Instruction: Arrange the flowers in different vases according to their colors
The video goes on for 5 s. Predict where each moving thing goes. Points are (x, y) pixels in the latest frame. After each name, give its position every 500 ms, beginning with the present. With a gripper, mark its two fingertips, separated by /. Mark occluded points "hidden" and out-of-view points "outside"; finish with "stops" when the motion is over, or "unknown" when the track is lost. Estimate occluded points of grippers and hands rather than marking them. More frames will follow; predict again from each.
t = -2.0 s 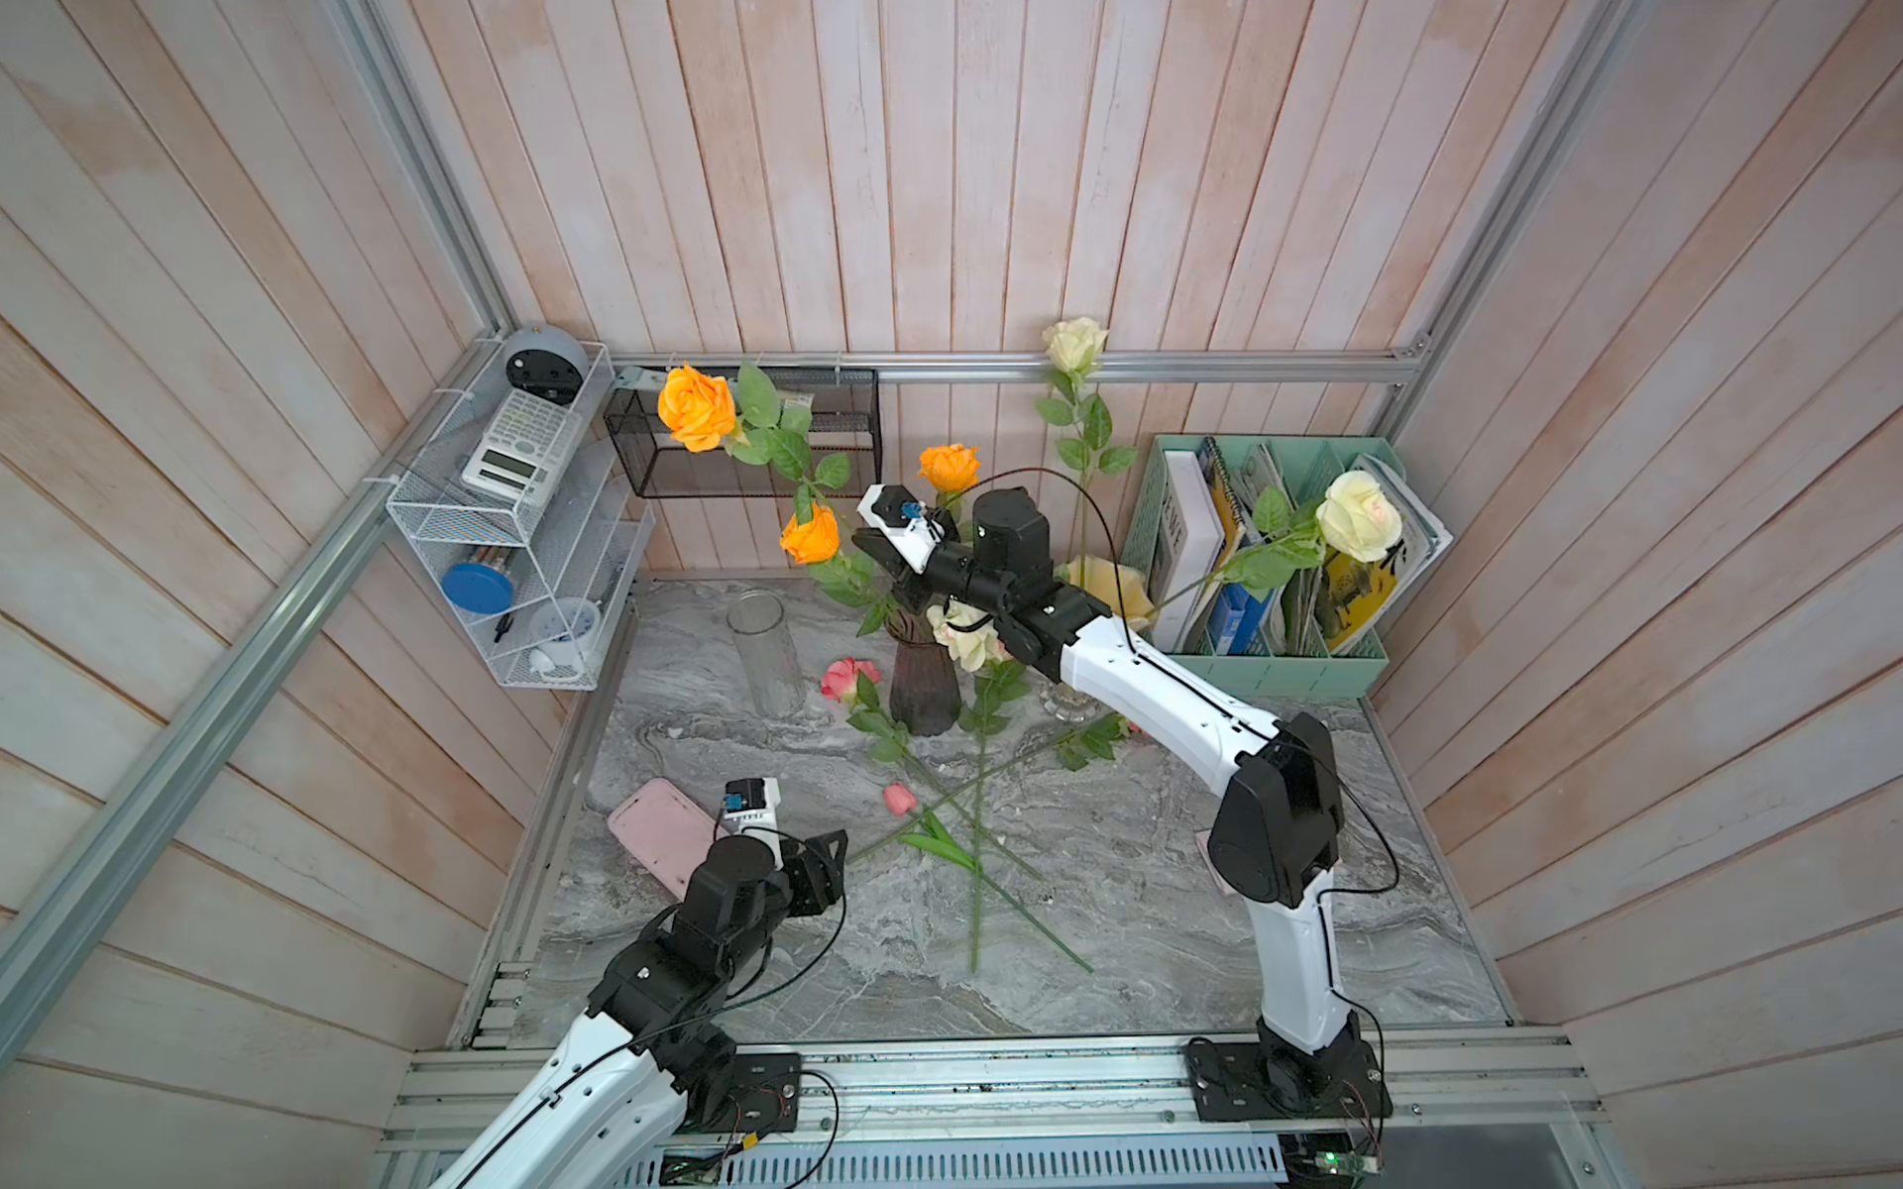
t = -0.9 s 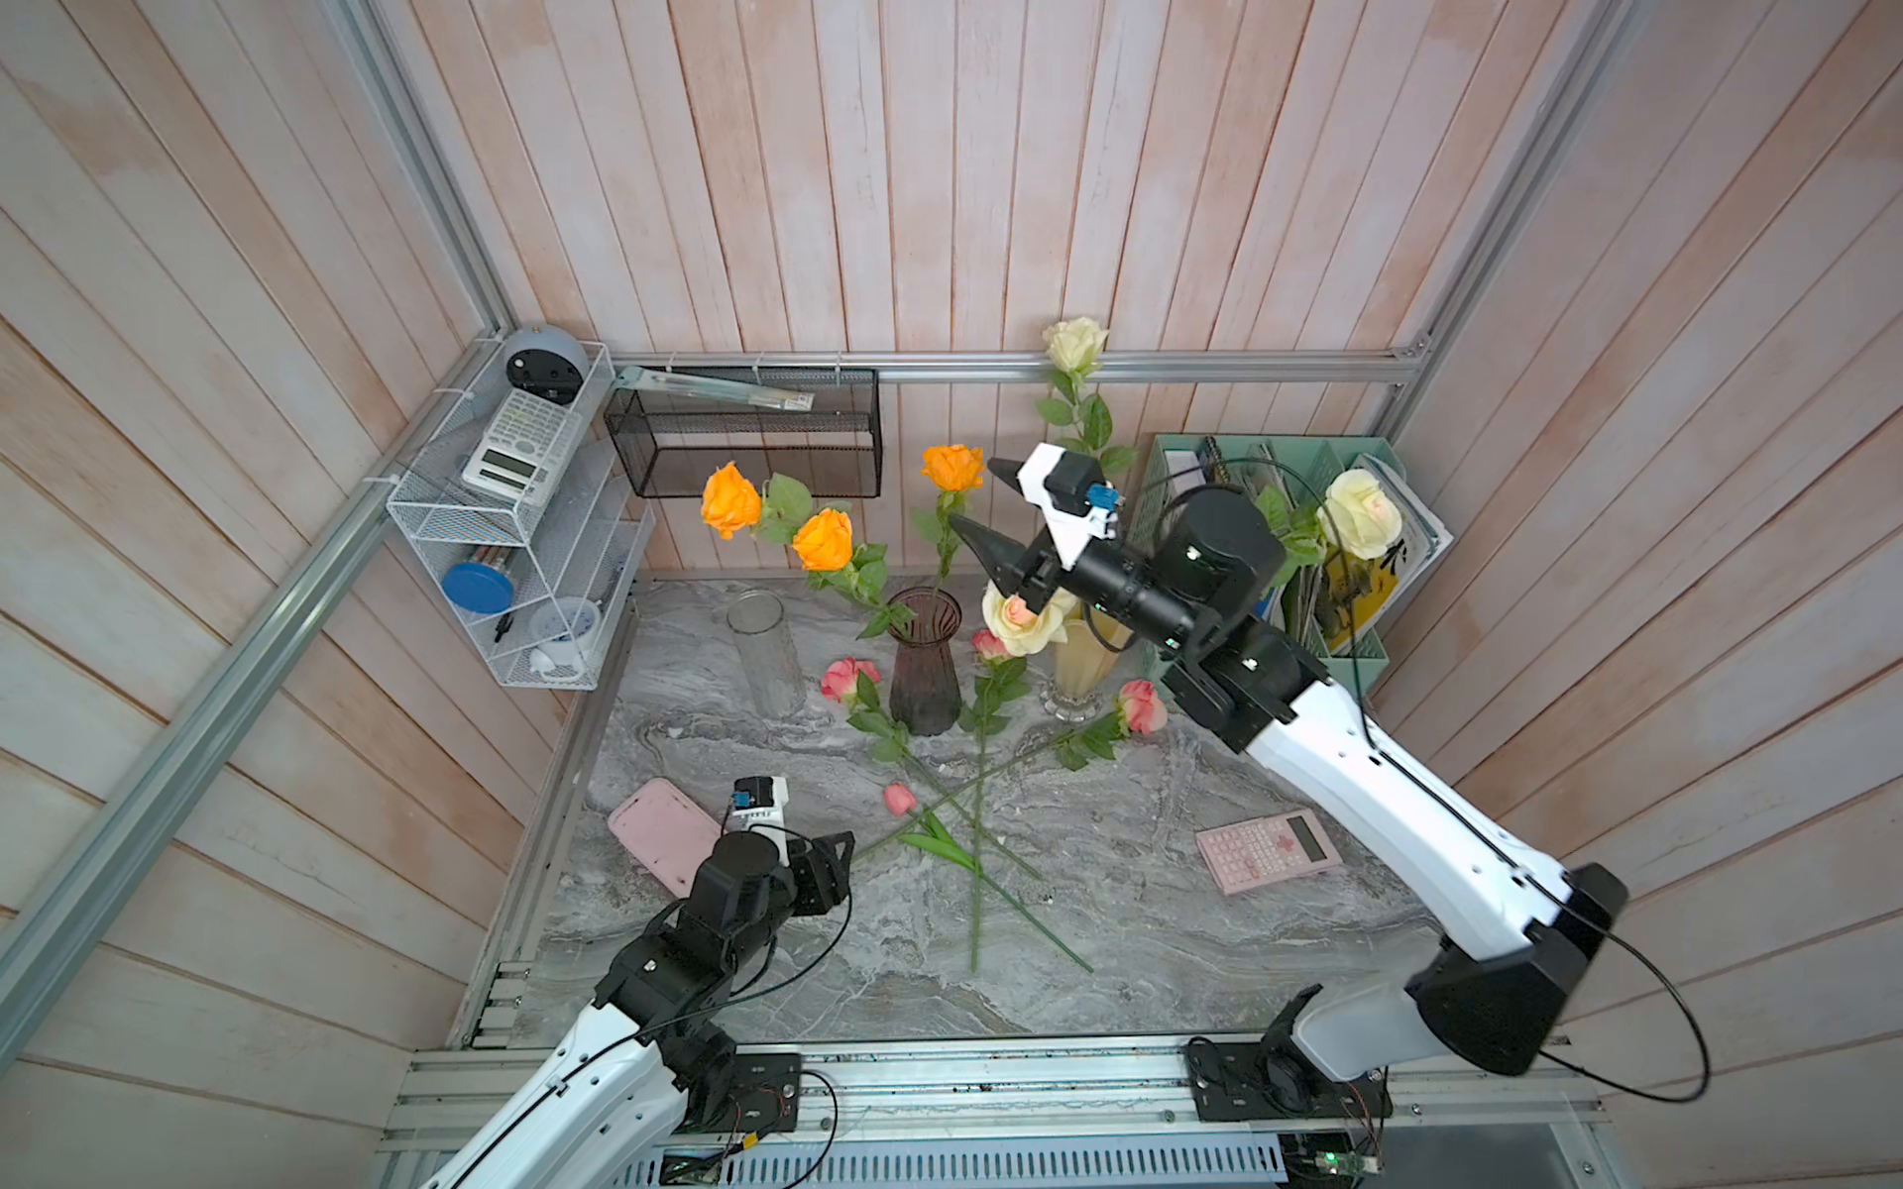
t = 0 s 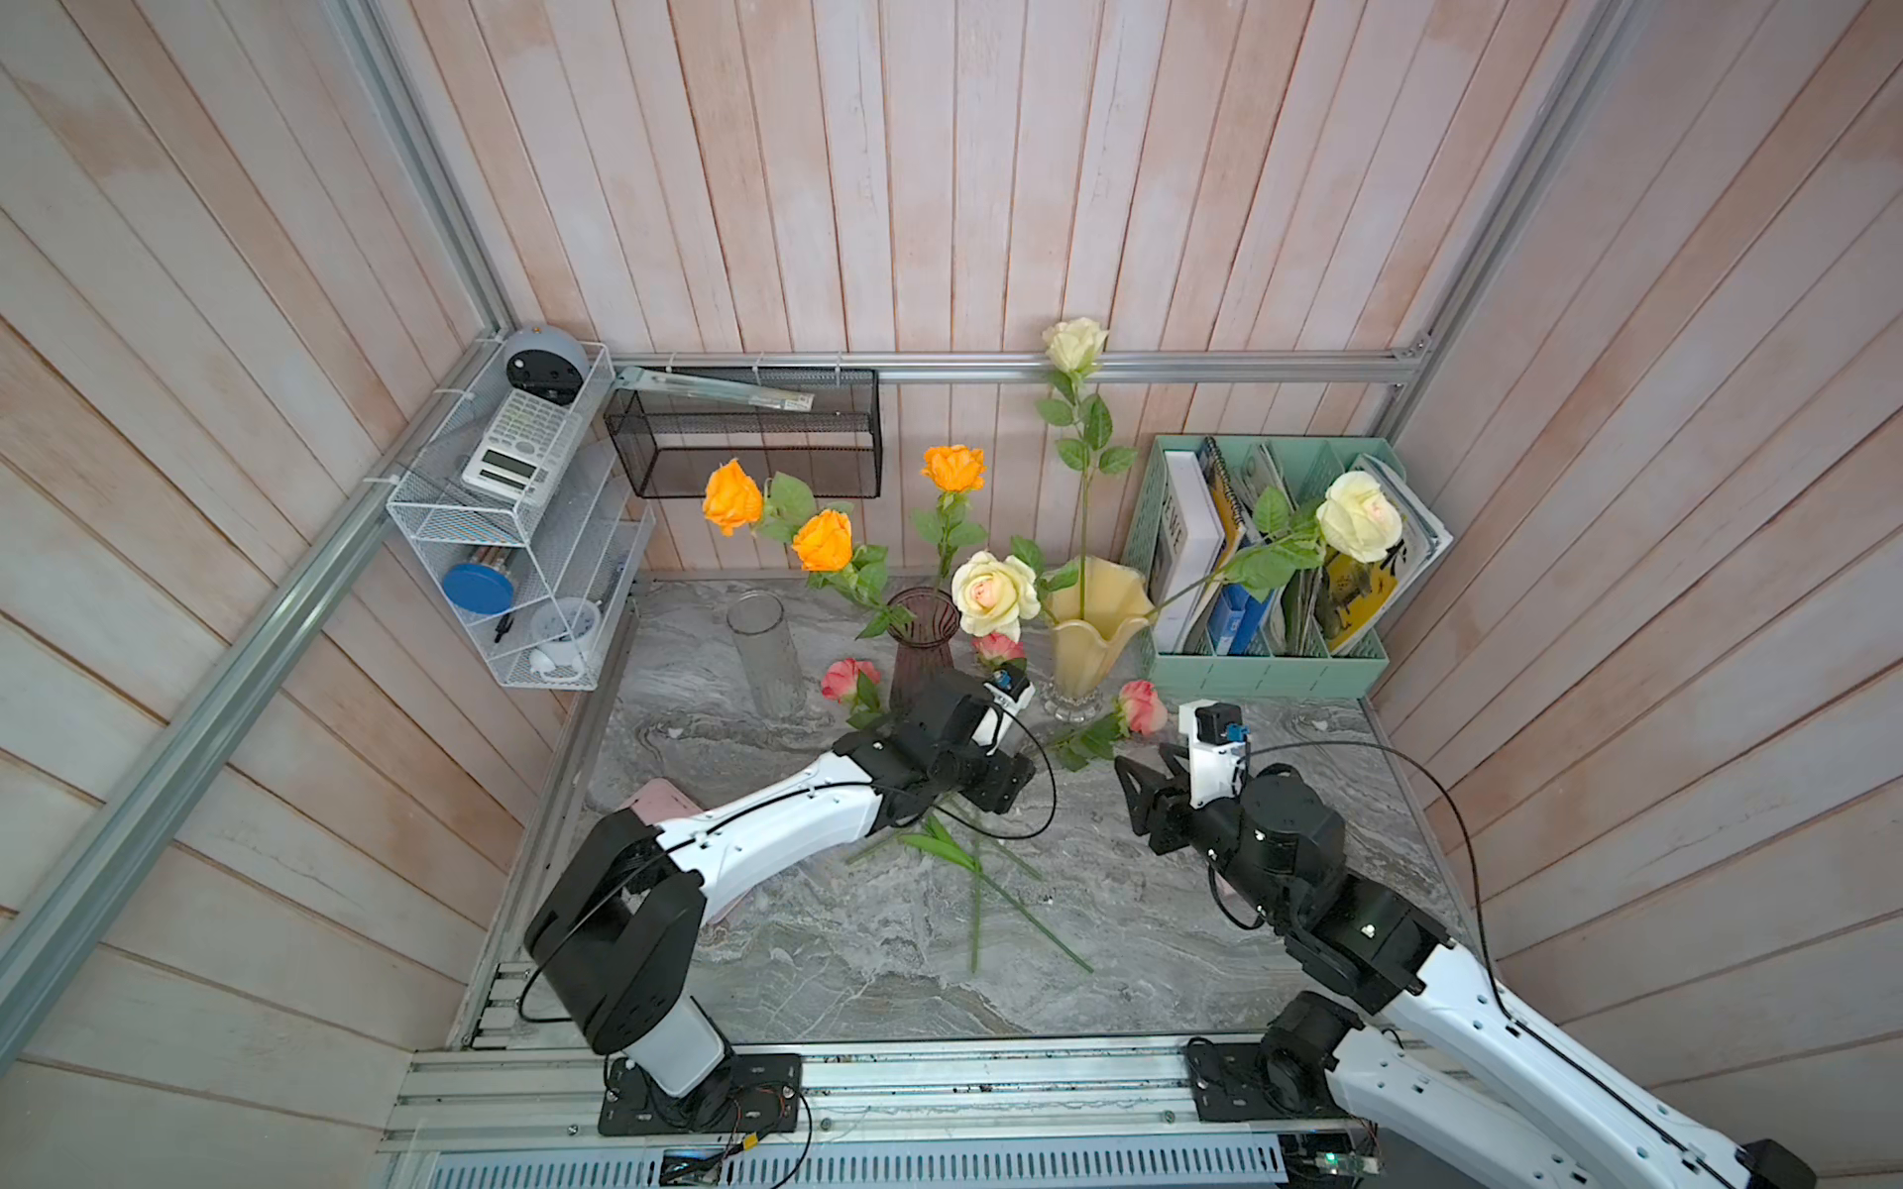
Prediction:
large pink rose: (1029, 764) (1029, 764) (1029, 764) (1029, 764) (1029, 764) (1022, 773) (997, 770) (963, 762) (735, 595) (517, 443) (434, 431)
robot's left gripper: (989, 743)/(1033, 774) (1011, 741)/(1042, 778) (999, 737)/(1027, 772) (999, 743)/(1023, 774) (1007, 752)/(1023, 772) (1013, 765)/(1016, 768) (1010, 794)/(1013, 798) (936, 796)/(940, 799) (783, 688)/(788, 692) (601, 544)/(609, 541) (518, 505)/(523, 501)
robot's right gripper: (1117, 759)/(1161, 747) (1121, 782)/(1163, 775) (1115, 797)/(1155, 789) (1113, 803)/(1151, 794) (1112, 805)/(1149, 795) (1117, 804)/(1152, 794) (1131, 804)/(1167, 794) (1147, 811)/(1171, 796) (1128, 814)/(1151, 800) (1115, 810)/(1138, 795) (1106, 790)/(1128, 778)

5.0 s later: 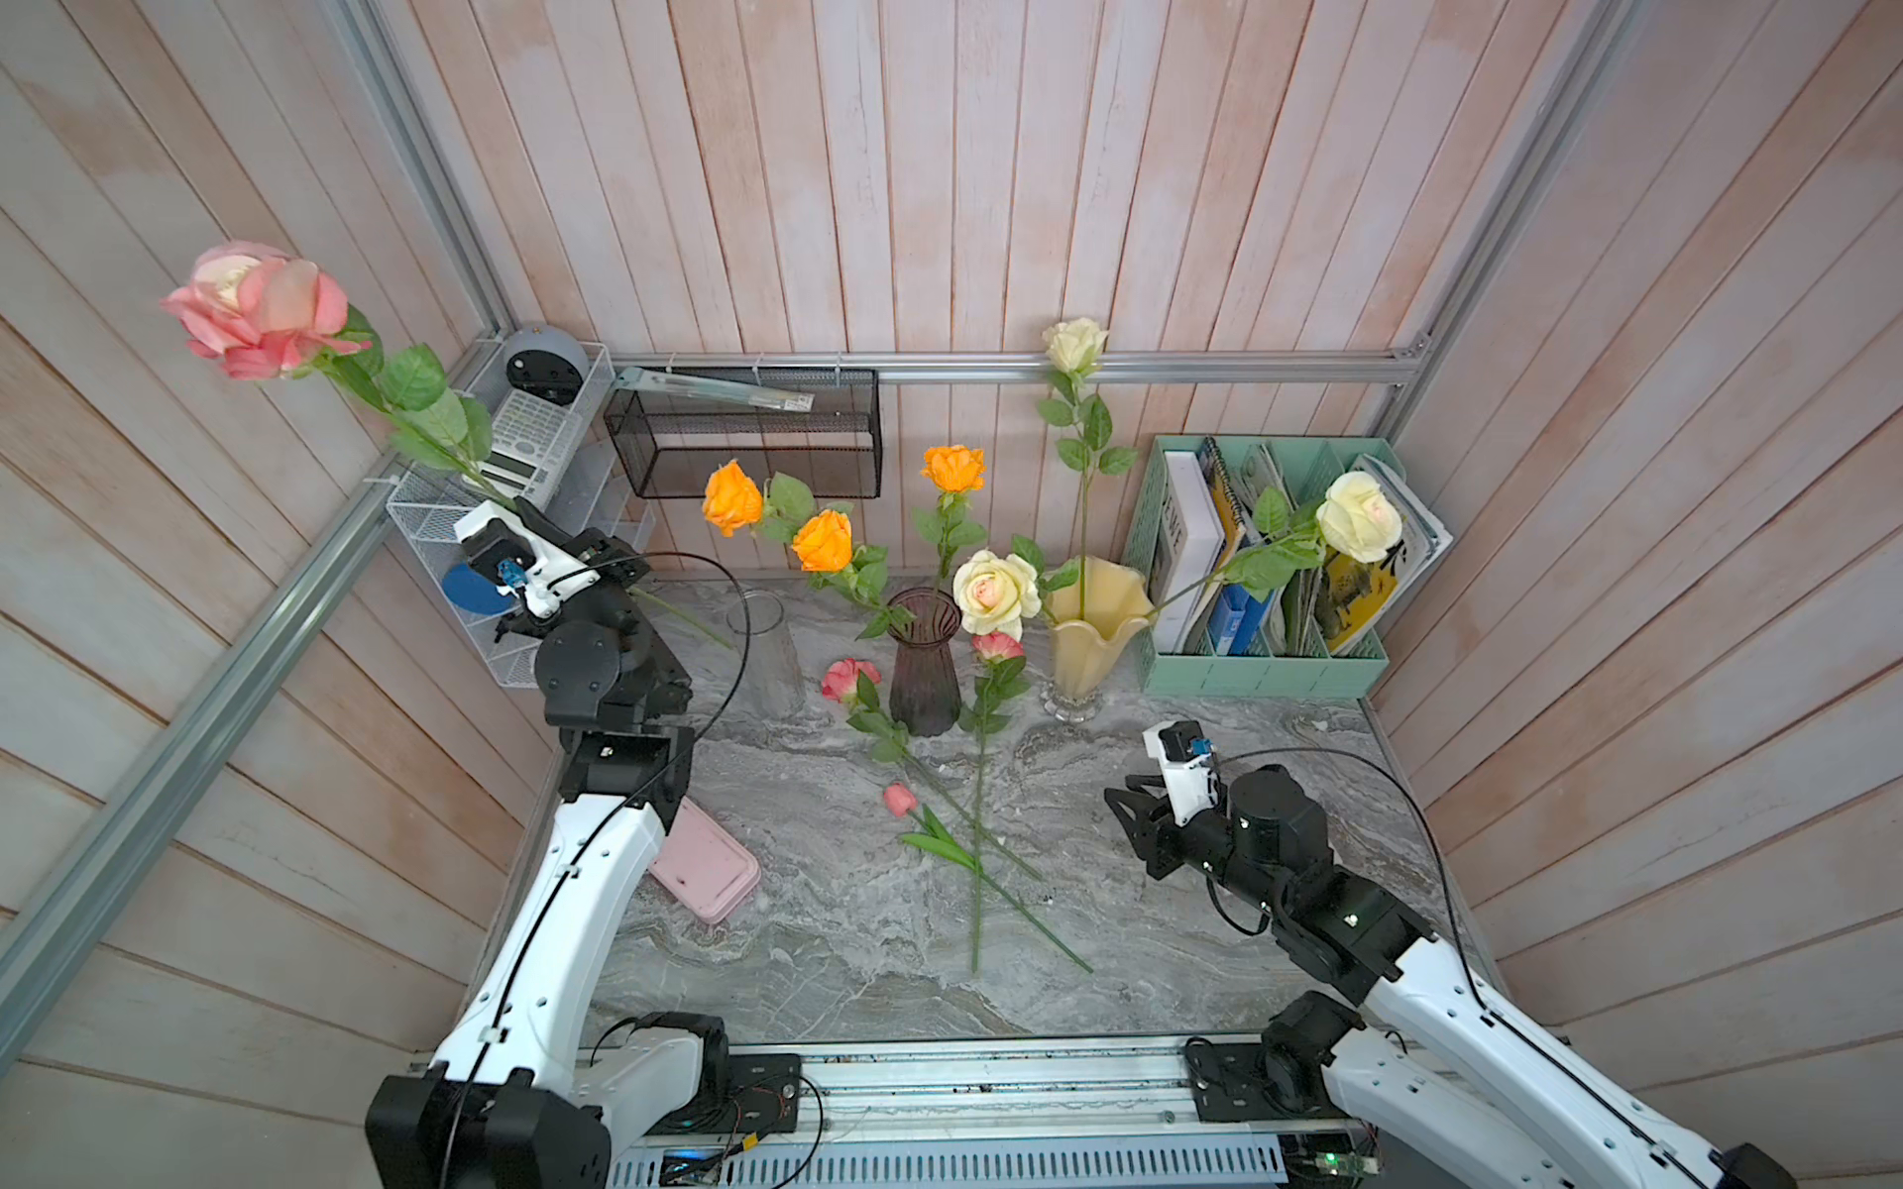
large pink rose: (431, 431) (473, 425) (534, 450) (633, 557) (644, 592) (634, 589) stops
robot's left gripper: (516, 505)/(521, 502) (538, 484)/(543, 481) (584, 492)/(588, 489) (615, 530)/(649, 510) (638, 559)/(696, 531) (826, 712)/(886, 703) (982, 721)/(1033, 728) (971, 750)/(1012, 761) (968, 773)/(998, 782) (983, 776)/(988, 777) (986, 773)/(990, 774)
robot's right gripper: (1106, 792)/(1127, 780) (1111, 774)/(1132, 764) (1111, 771)/(1132, 760) (1109, 772)/(1130, 761) (1110, 776)/(1133, 764) (1109, 787)/(1136, 778) (1112, 796)/(1140, 791) (1112, 811)/(1140, 807) stops

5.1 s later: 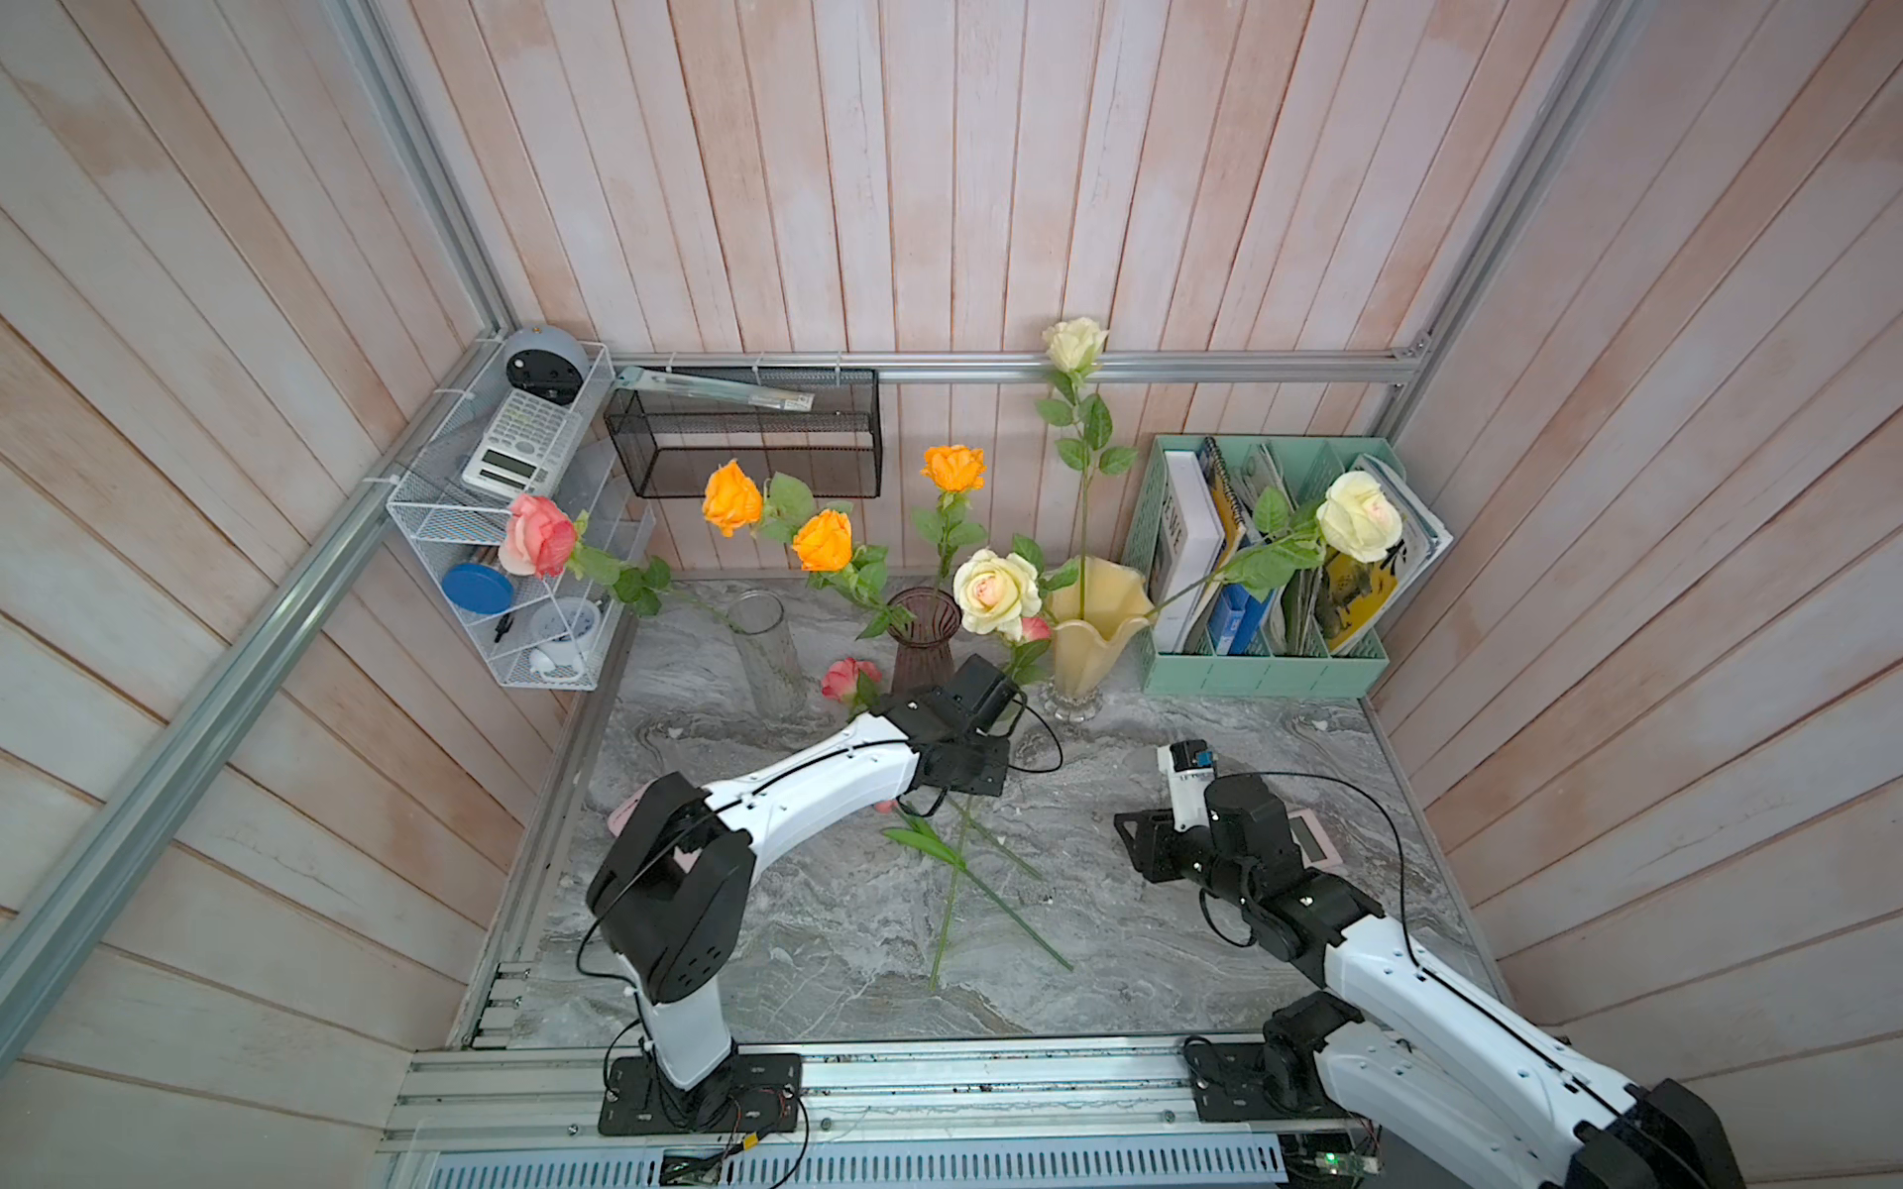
long-stemmed pink rose: (978, 773) (925, 841) (815, 708) (658, 551) (552, 434) (566, 384) (591, 365) (633, 391) (680, 495) (691, 530) (693, 517)
robot's left gripper: (980, 771)/(984, 772) (921, 856)/(926, 856) (807, 861)/(811, 861) (740, 656)/(747, 657) (532, 551)/(541, 548) (594, 463)/(600, 460) (628, 442)/(634, 440) (659, 443)/(664, 441) (683, 506)/(692, 504) (641, 508)/(711, 486) (735, 636)/(808, 615)
robot's right gripper: (1116, 819)/(1143, 816) (1115, 821)/(1142, 817) (1108, 833)/(1135, 829) (1102, 825)/(1129, 820) (1092, 817)/(1118, 812) (1077, 813)/(1101, 807) stops

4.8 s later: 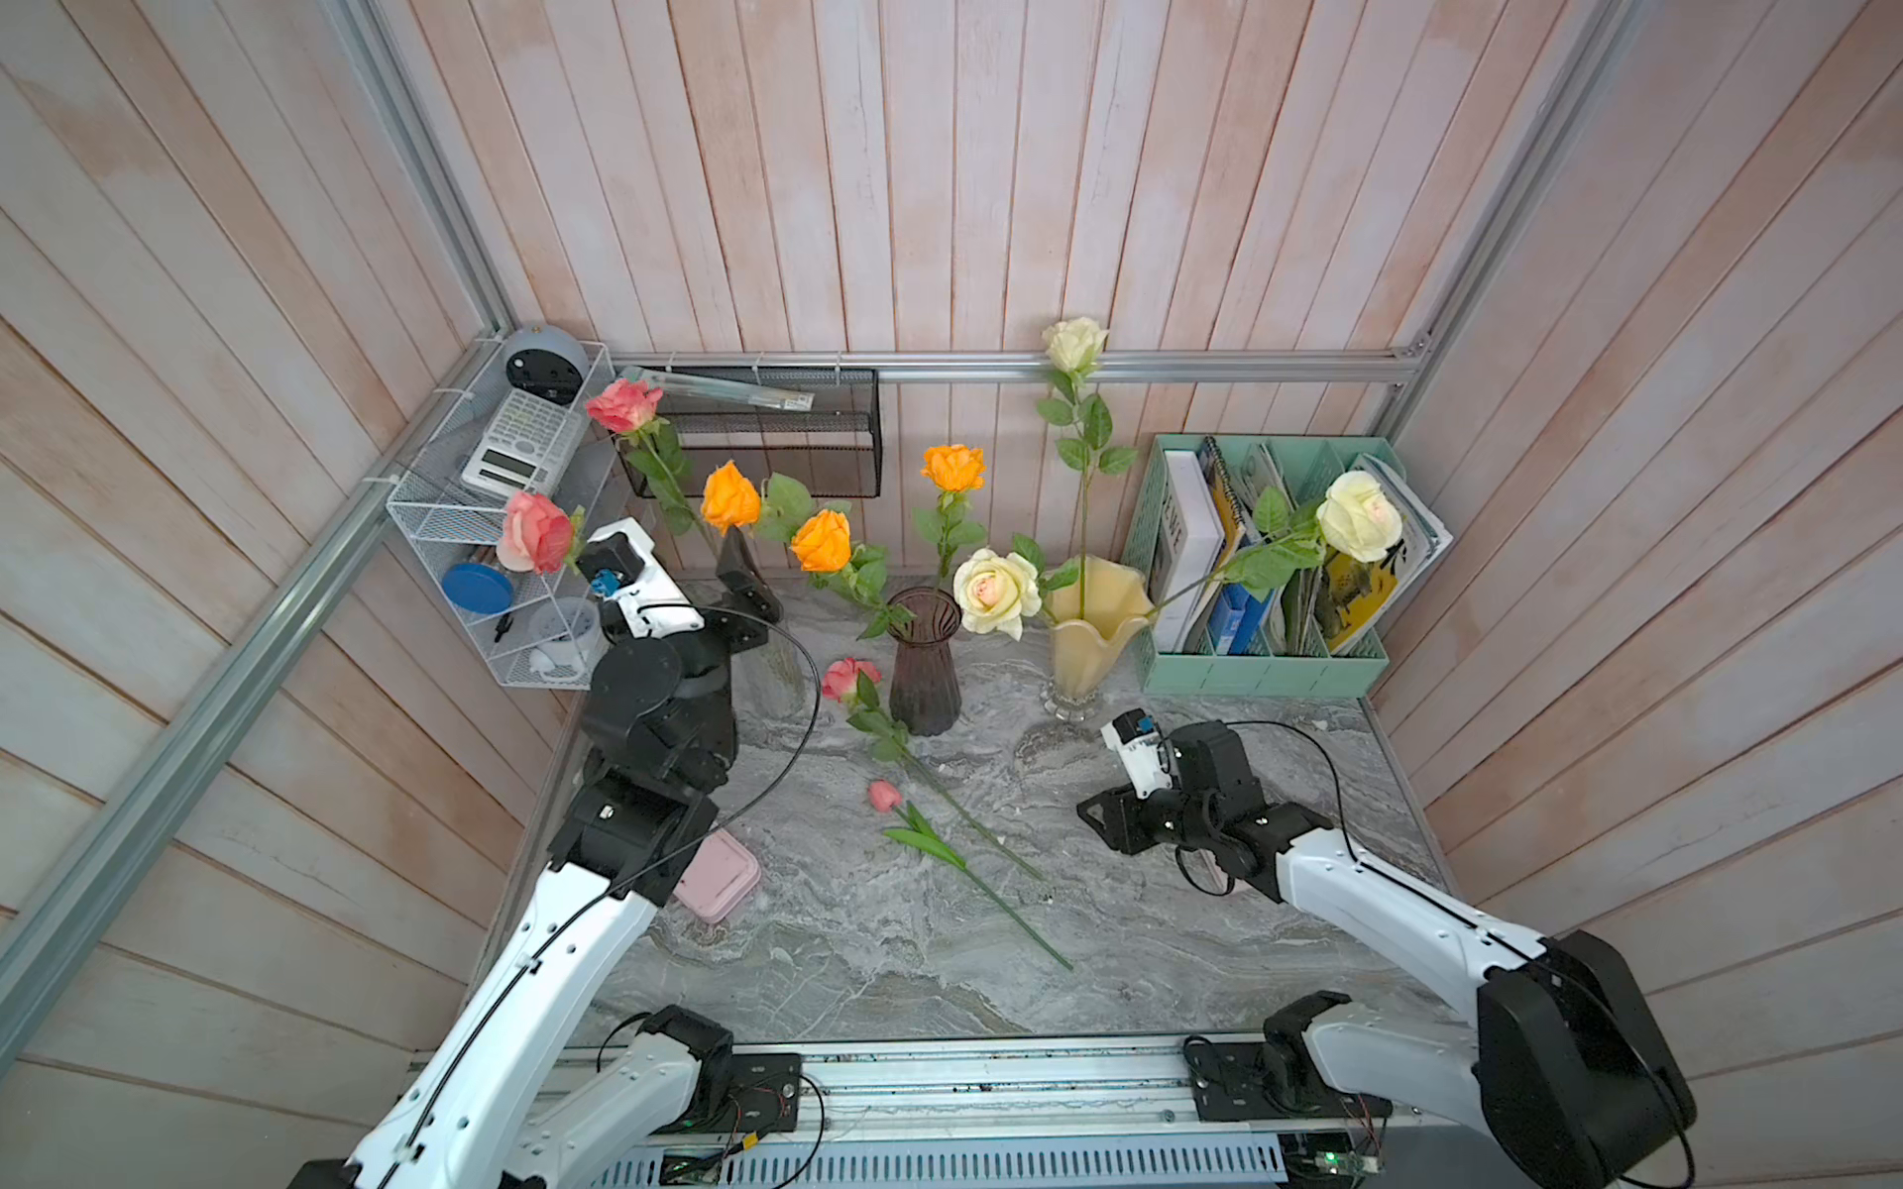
pink tulip: (955, 862) (955, 862) (955, 862) (955, 862) (955, 862) (955, 862) (959, 866) (932, 870) (834, 845) (710, 756) (582, 653)
robot's left gripper: (661, 559)/(739, 533) (862, 747)/(918, 723) (959, 858)/(996, 812) (982, 895)/(1012, 846) (982, 918)/(1008, 874) (1000, 907)/(1012, 889) (1003, 908)/(1004, 906) (974, 915)/(975, 914) (893, 893)/(894, 892) (802, 822)/(803, 821) (704, 703)/(705, 702)
robot's right gripper: (1078, 810)/(1101, 802) (1085, 816)/(1109, 809) (1101, 824)/(1127, 818) stops

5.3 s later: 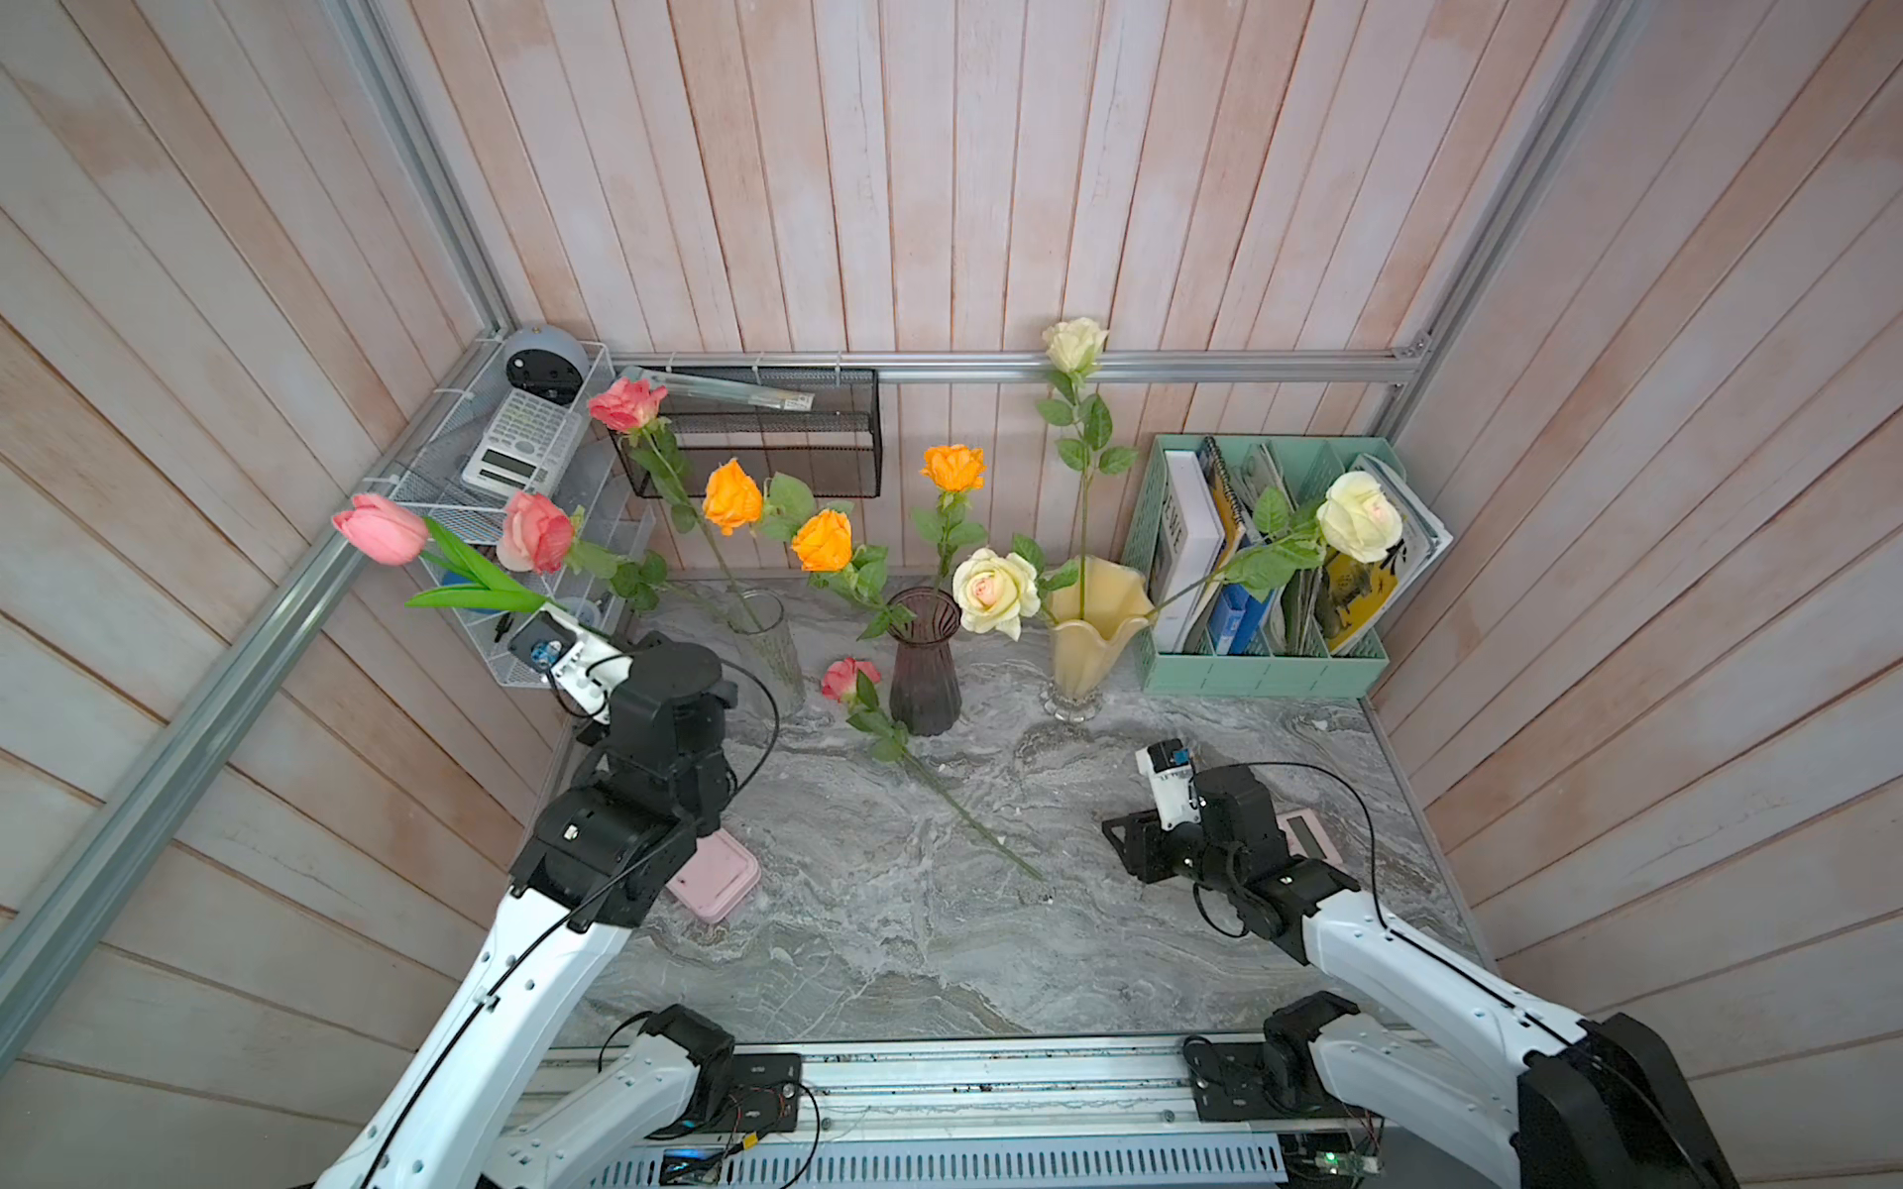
pink tulip: (514, 597) (577, 536) (610, 534) (637, 548) (665, 561) (706, 592) (739, 620) stops
robot's left gripper: (623, 640)/(624, 639) (677, 572)/(679, 571) (691, 574)/(692, 573) (704, 581)/(705, 580) (713, 588)/(715, 587) (726, 608)/(750, 597) (719, 619)/(757, 601) (804, 782)/(838, 759) (913, 839)/(943, 815) (935, 814)/(962, 789) (922, 821)/(949, 799)

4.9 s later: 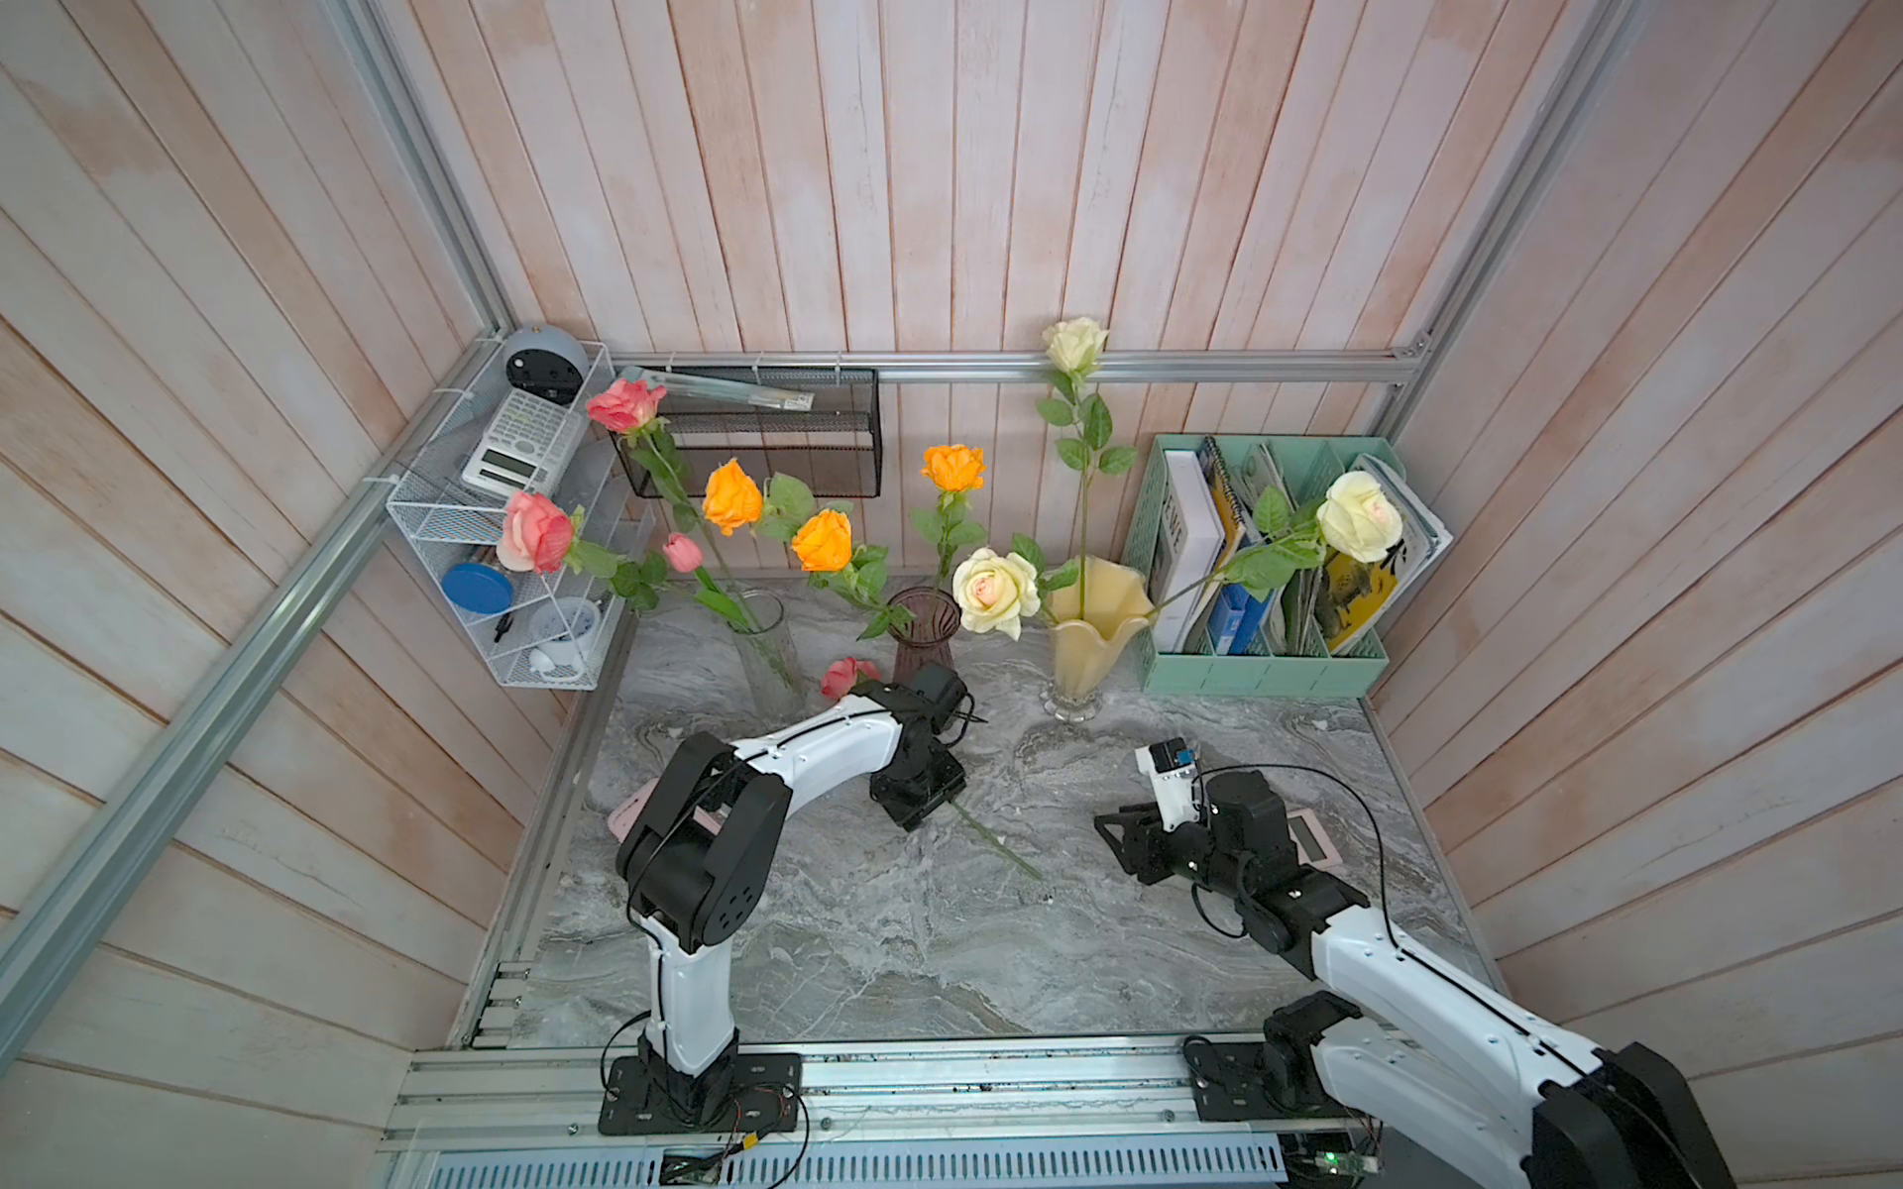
small pink rose: (913, 758) (913, 758) (914, 757) (919, 752) (919, 752) (917, 754) (910, 761) (909, 761) (905, 761) (894, 766) (877, 785)
robot's left gripper: (923, 823)/(950, 801) (919, 811)/(945, 791) (915, 806)/(940, 787) (935, 798)/(958, 777) (937, 784)/(953, 771) (928, 797)/(945, 784) (932, 795)/(935, 793) (928, 798)/(931, 796) (926, 791)/(929, 789) (915, 799)/(918, 797) (894, 844)/(898, 842)

